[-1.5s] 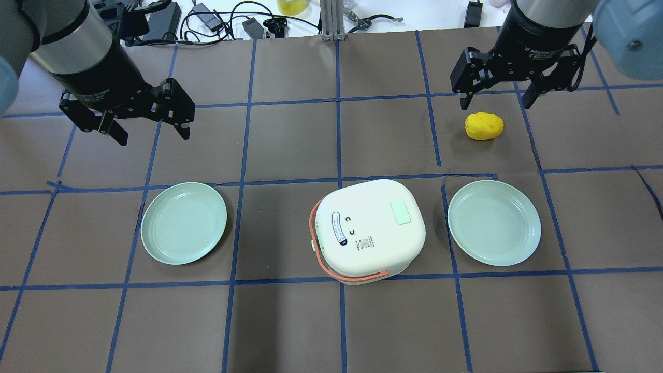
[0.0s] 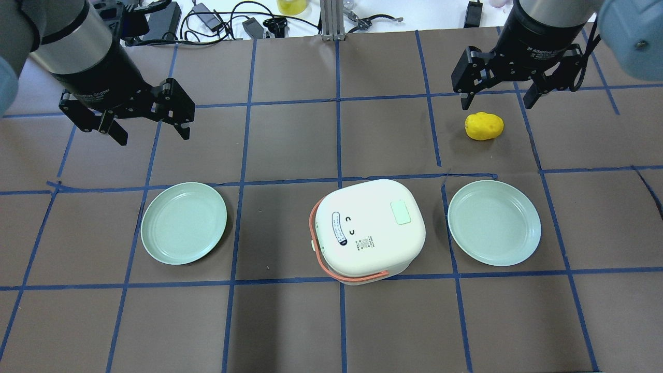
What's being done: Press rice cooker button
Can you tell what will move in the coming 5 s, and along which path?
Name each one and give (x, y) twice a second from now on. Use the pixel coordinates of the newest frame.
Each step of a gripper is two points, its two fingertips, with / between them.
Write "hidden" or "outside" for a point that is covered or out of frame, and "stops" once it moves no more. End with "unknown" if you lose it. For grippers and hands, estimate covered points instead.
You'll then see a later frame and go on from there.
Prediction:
white rice cooker lid: (370, 227) (370, 227) (370, 227) (370, 227) (370, 227) (370, 227) (370, 227) (370, 227) (372, 226) (366, 223) (328, 220)
robot's right gripper: (467, 104)/(525, 103) (469, 110)/(513, 110) (460, 131)/(460, 131) (433, 170)/(433, 170) (419, 199)/(419, 199) (409, 207)/(409, 207) (404, 210)/(404, 210) (403, 212)/(403, 212) (402, 212)/(402, 212) (401, 182)/(401, 182) (408, 131)/(428, 130)

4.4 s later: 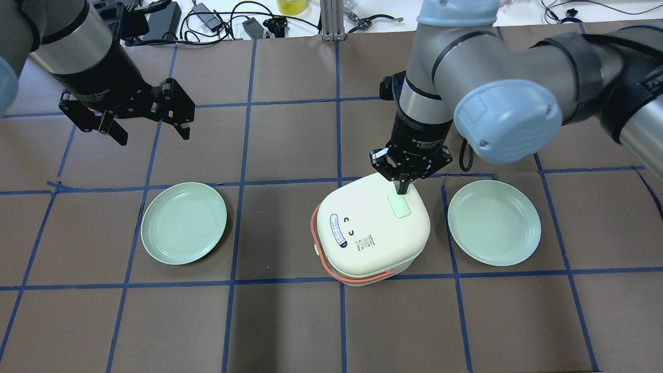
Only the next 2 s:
white rice cooker lid: (373, 224) (333, 220) stops
robot's right gripper: (401, 190)/(401, 190) (406, 141)/(418, 140) (433, 98)/(486, 97) (476, 86)/(534, 86) (481, 85)/(540, 86)

